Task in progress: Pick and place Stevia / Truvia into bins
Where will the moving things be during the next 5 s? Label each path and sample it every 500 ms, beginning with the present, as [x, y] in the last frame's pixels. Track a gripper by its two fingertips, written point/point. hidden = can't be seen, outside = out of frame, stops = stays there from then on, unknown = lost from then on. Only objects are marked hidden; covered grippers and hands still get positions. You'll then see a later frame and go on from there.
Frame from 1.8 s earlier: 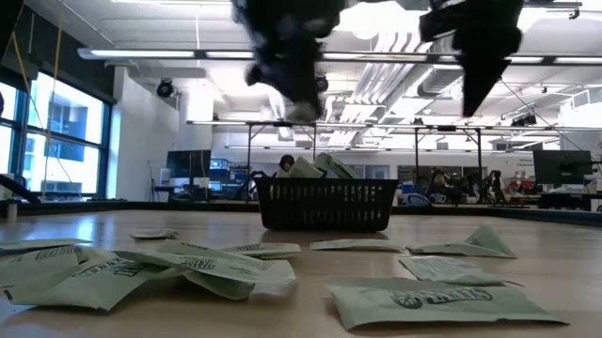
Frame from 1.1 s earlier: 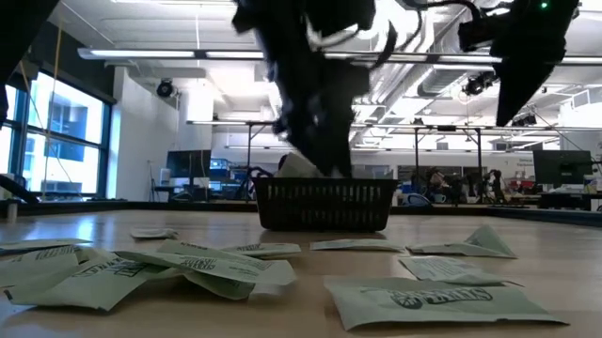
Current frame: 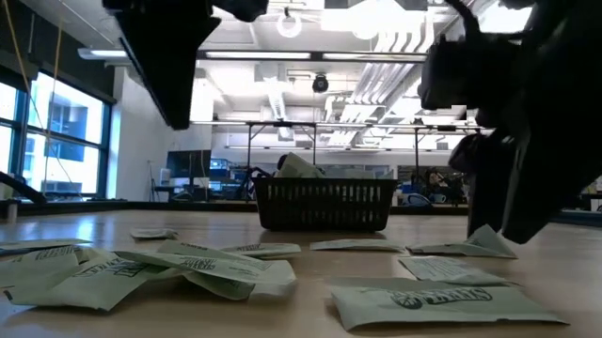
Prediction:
green sweetener packet: [467, 245] [458, 244] [458, 242] [357, 130] [344, 172] stops
green sweetener packet: [153, 234] [153, 234] [153, 234] [153, 234] [153, 234] [153, 234] [153, 234] [155, 231] [164, 218] [259, 148] [304, 166]
robot's left gripper: [177, 127]/[184, 130] [169, 174]/[184, 161] [125, 147]/[137, 124] [110, 162]/[121, 140] [115, 178]/[128, 155] [126, 224]/[148, 208] [152, 186]/[125, 192] [183, 213]/[141, 222] [154, 237]/[147, 238] [283, 135]/[283, 135] [305, 147]/[305, 140]
robot's right gripper: [507, 241]/[475, 246] [455, 251]/[444, 249] [470, 265]/[467, 264] [352, 137]/[352, 137] [337, 170]/[343, 176] [327, 128]/[335, 134] [366, 144]/[370, 148] [386, 136]/[386, 138] [405, 110]/[407, 106] [416, 73]/[425, 72] [438, 97]/[445, 94]

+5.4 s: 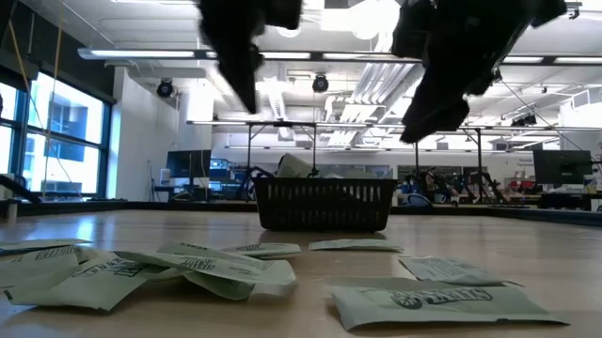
green sweetener packet: [357, 245] [357, 245] [350, 218] [359, 126] [337, 173] stops
green sweetener packet: [39, 245] [39, 245] [39, 245] [39, 245] [39, 244] [36, 238] [133, 201] [276, 154] [316, 167] [320, 173] [320, 173]
robot's left gripper: [254, 111]/[250, 95] [149, 111]/[135, 99] [69, 99]/[45, 89] outside outside [24, 267]/[47, 264] [138, 223]/[139, 223] [310, 120]/[311, 119] [288, 157]/[298, 152] [199, 105]/[208, 100] [41, 66]/[53, 59]
robot's right gripper: [406, 126]/[403, 143] [386, 220]/[376, 226] [374, 285]/[372, 280] [358, 121]/[358, 121] [339, 175]/[342, 177] [353, 137]/[362, 145] [392, 94]/[403, 94] [426, 78]/[437, 77] [428, 77]/[438, 79] [495, 145]/[436, 153] [502, 255]/[388, 235]

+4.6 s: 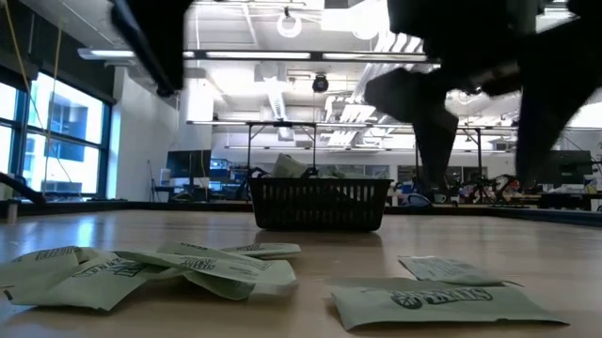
green sweetener packet: [451, 271] [451, 269] [426, 223] [394, 200] [360, 183] [346, 176] stops
green sweetener packet: [34, 265] [34, 265] [34, 265] [34, 265] [34, 265] [26, 254] [152, 227] [287, 127] [300, 169] stops
robot's left gripper: [173, 97]/[182, 92] [9, 58]/[23, 49] outside outside outside [3, 260]/outside [151, 235]/[150, 236] [284, 130]/[284, 130] [287, 137]/[292, 127] [162, 89]/[164, 66] [135, 88]/[138, 61]
robot's right gripper: [512, 178]/[435, 182] [500, 286]/[387, 259] [427, 268]/[423, 267] [346, 145]/[345, 146] [343, 139]/[340, 151] [377, 118]/[372, 123] [392, 114]/[385, 111] [405, 79]/[408, 78] [409, 82]/[400, 93] [449, 128]/[398, 149] [539, 265]/[417, 260]

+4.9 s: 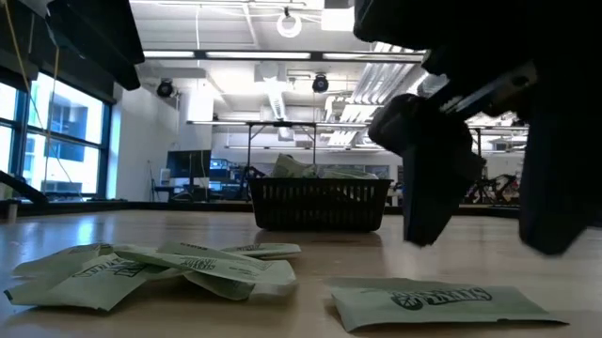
green sweetener packet: [440, 304] [425, 283] [410, 262] [362, 143] [348, 168] hidden hidden hidden hidden hidden hidden
green sweetener packet: [81, 260] [81, 260] [81, 260] [81, 260] [81, 260] [81, 260] [81, 260] [94, 254] [115, 244] [130, 242] [145, 241]
robot's left gripper: [136, 87]/[139, 60] [122, 97]/[120, 80] [110, 102]/[106, 86] [116, 101]/[117, 88] [101, 134]/[101, 120] [116, 135]/[118, 116] [101, 233]/[144, 198] [55, 309]/[93, 304] [139, 236]/[139, 237] [165, 186]/[145, 202] [161, 251]/[160, 265]
robot's right gripper: [527, 240]/[419, 246] outside/[383, 334] outside [346, 142]/[346, 141] [335, 195]/[335, 194] [336, 151]/[337, 153] [347, 122]/[351, 131] [355, 121]/[363, 124] [354, 121]/[364, 124] [374, 132]/[381, 131] [372, 131]/[380, 129]

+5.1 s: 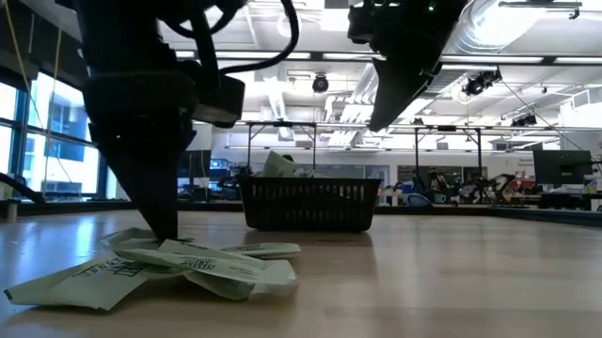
green sweetener packet: [148, 240] [226, 159] [305, 77] [309, 155] [312, 173] [312, 174] [312, 174] hidden [318, 176] stops
green sweetener packet: [258, 251] [258, 251] [258, 251] [258, 251] [258, 251] [257, 251] [253, 243] [252, 200] [300, 160] [301, 172] [301, 172]
green sweetener packet: [88, 284] [88, 284] [88, 284] [88, 284] [88, 284] [88, 284] [87, 284] [82, 282] [82, 282] [81, 284] [79, 293]
green sweetener packet: [218, 272] [218, 272] [218, 272] [218, 272] [218, 272] [218, 272] [216, 272] [207, 270] stops
robot's left gripper: [161, 258]/[162, 269] [193, 236]/[193, 236] [313, 82]/[313, 82] [314, 167]/[324, 164] [216, 104]/[217, 98] [69, 106]/[69, 93] [72, 103]/[77, 89] [70, 106]/[74, 97] [125, 191]/[133, 179] [166, 186]/[186, 150] [98, 287]/[105, 273]
robot's right gripper: [373, 131]/[380, 129] [380, 126]/[385, 121] [405, 88]/[413, 87] [405, 87]/[415, 87] [402, 88]/[394, 103] [320, 175]/[313, 189] [263, 274]/[266, 263] [266, 165]/[266, 166] [319, 169]/[320, 169] [333, 163]/[341, 170] [352, 161]/[356, 164]

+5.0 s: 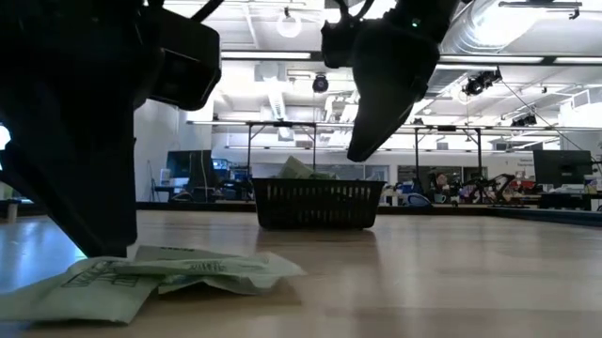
green sweetener packet: [79, 293] [79, 293] [79, 294] [100, 289] [203, 266] [229, 240] [229, 240] [229, 240] [239, 228] [274, 204] [315, 177]
green sweetener packet: [210, 266] [210, 266] [211, 266] [224, 264] [286, 254] [291, 234] [291, 234] [291, 234] [284, 231] stops
green sweetener packet: [205, 271] [205, 271] [205, 271] [216, 269] [273, 257] [284, 237] [284, 237] [284, 237] [280, 234] stops
robot's left gripper: [98, 287]/[105, 273] [122, 283]/[122, 283] [61, 121]/[59, 117] [65, 112]/[66, 105] [63, 108]/[63, 106] [72, 109]/[72, 107] [140, 170]/[156, 159] [199, 240]/[245, 224] [228, 252]/[232, 253] [195, 148]/[195, 148] [296, 135]/[297, 134]
robot's right gripper: [352, 161]/[356, 164] [345, 148]/[353, 158] [311, 133]/[309, 160] [187, 147]/[187, 149] [239, 299]/[239, 299] [259, 113]/[259, 112] [339, 46]/[340, 50] [366, 62]/[375, 65] [364, 66]/[373, 65] [373, 73]/[381, 68] [396, 61]/[401, 58]

